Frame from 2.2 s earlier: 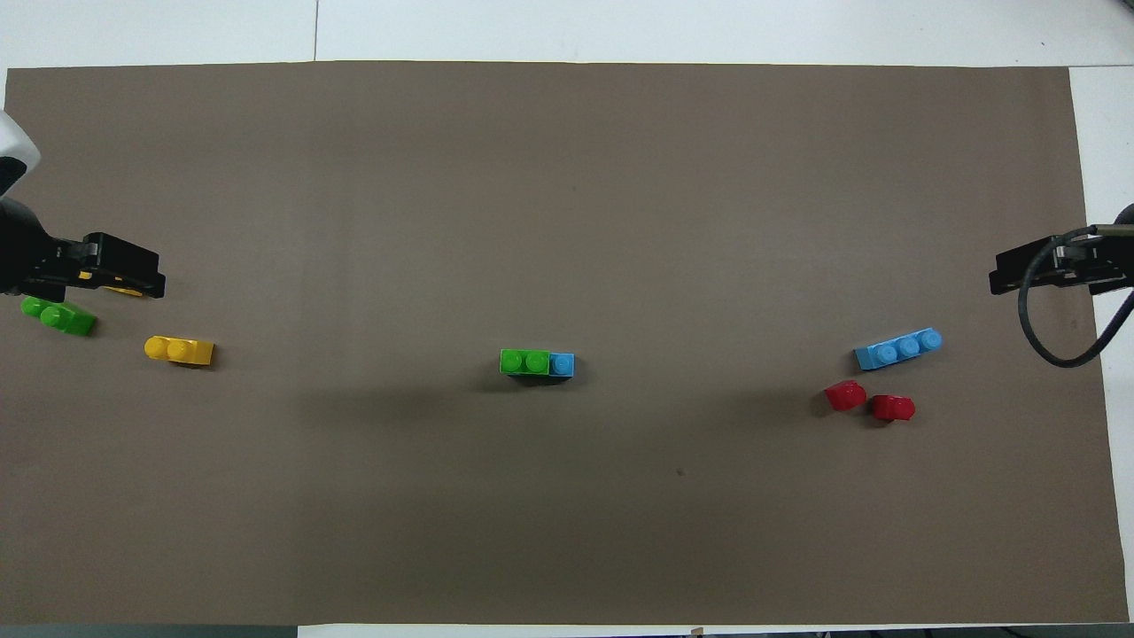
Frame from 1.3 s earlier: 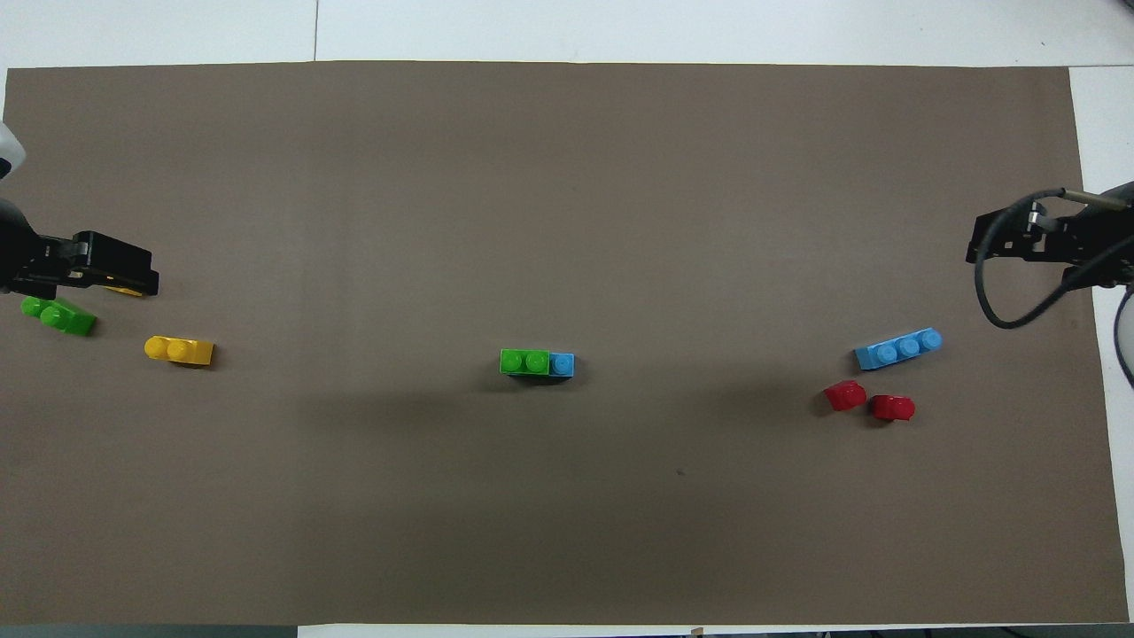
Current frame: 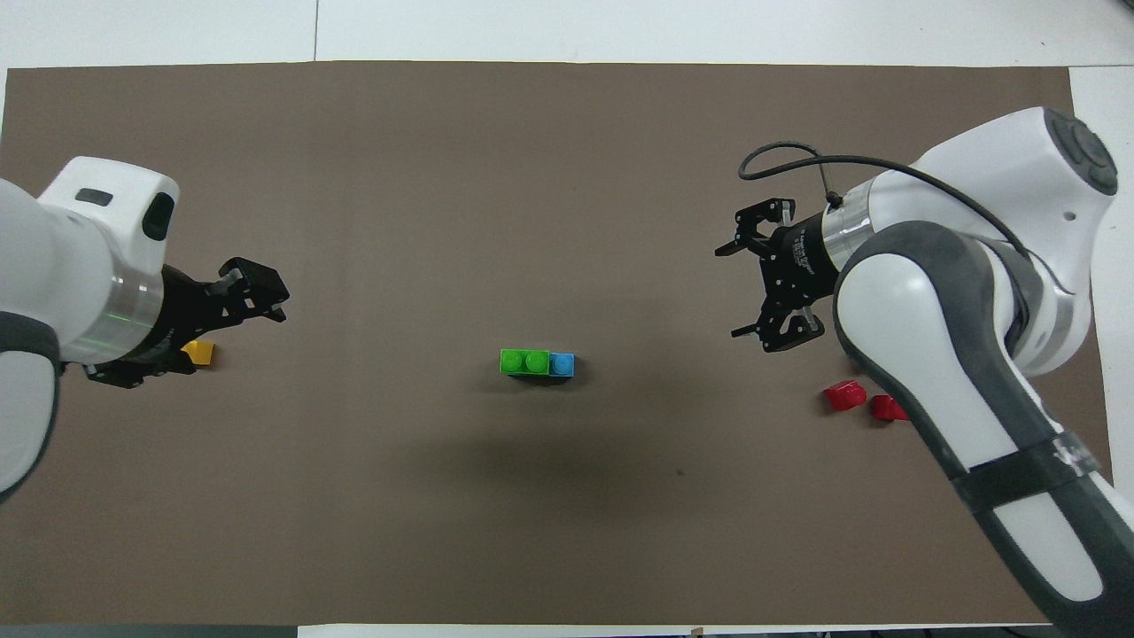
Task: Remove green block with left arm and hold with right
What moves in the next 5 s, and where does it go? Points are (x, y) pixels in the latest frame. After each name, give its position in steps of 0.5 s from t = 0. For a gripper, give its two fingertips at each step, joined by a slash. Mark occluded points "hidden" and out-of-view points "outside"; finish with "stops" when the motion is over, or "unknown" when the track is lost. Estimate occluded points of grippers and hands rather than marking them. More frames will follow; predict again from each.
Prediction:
green block: (524, 363) (524, 363) (524, 363) (524, 363) (524, 363) (524, 363) (524, 362) (525, 358) (525, 357) (508, 350) (441, 327)
robot's left gripper: (269, 310)/(186, 358) (363, 310)/(322, 388) (432, 318)/(420, 397) (469, 316)/(469, 389) (482, 310)/(488, 380) (499, 317)/(507, 384) (509, 327)/(515, 392) (509, 329)/(515, 393) (515, 343)/(517, 367) (511, 342)/(513, 366) (429, 314)/(431, 340)
robot's right gripper: (740, 328)/(723, 255) (674, 347)/(667, 277) (620, 372)/(615, 305) (603, 379)/(601, 314) (576, 384)/(576, 321) (557, 390)/(558, 334) (556, 370)/(556, 347) stops

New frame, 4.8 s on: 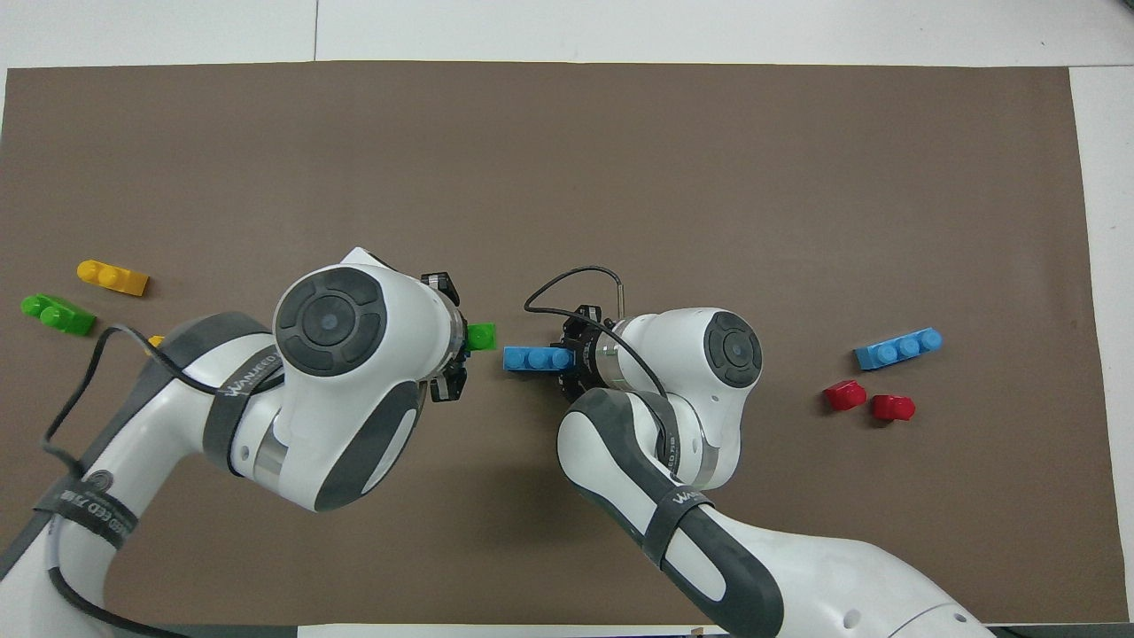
green block: (470, 335) (369, 312) (271, 301) (218, 300) (211, 283) (214, 265) stops
long blue block: (539, 358) (598, 333) (703, 294) (786, 280) (832, 286) (838, 295) stops
robot's left gripper: (457, 323)/(460, 349) (356, 289)/(355, 316) (250, 279)/(243, 305) (210, 281)/(200, 304) (203, 263)/(193, 284) (211, 248)/(202, 269) (210, 242)/(199, 265) (212, 220)/(180, 273) (195, 222)/(145, 268) (174, 249)/(104, 278) (155, 285)/(69, 298)
robot's right gripper: (556, 370)/(556, 347) (592, 350)/(591, 328) (724, 298)/(721, 274) (802, 288)/(798, 265) (855, 296)/(851, 273) (846, 305)/(842, 283) (845, 305)/(841, 283) (858, 318)/(846, 258) (909, 309)/(882, 245) (987, 310)/(919, 266) (1047, 318)/(958, 306)

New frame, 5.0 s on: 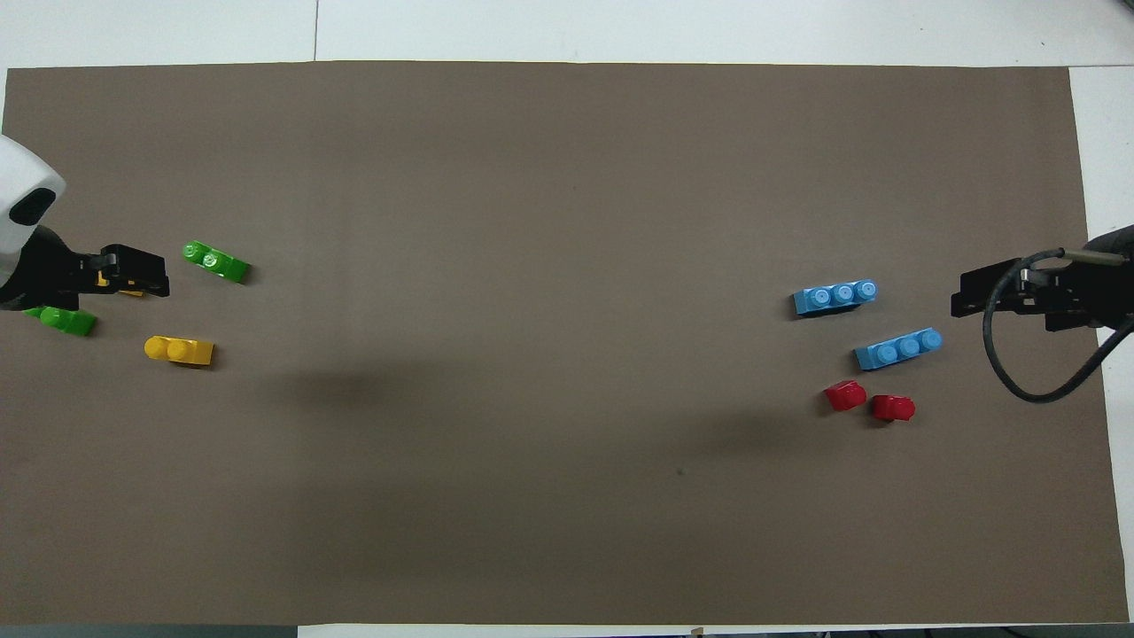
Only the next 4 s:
robot's left gripper: (158, 284)/(72, 298) (162, 288)/(73, 299) (178, 289)/(90, 297) (172, 317)/(82, 325) (176, 320)/(86, 326) (172, 312)/(83, 308) (168, 298)/(80, 297) stops

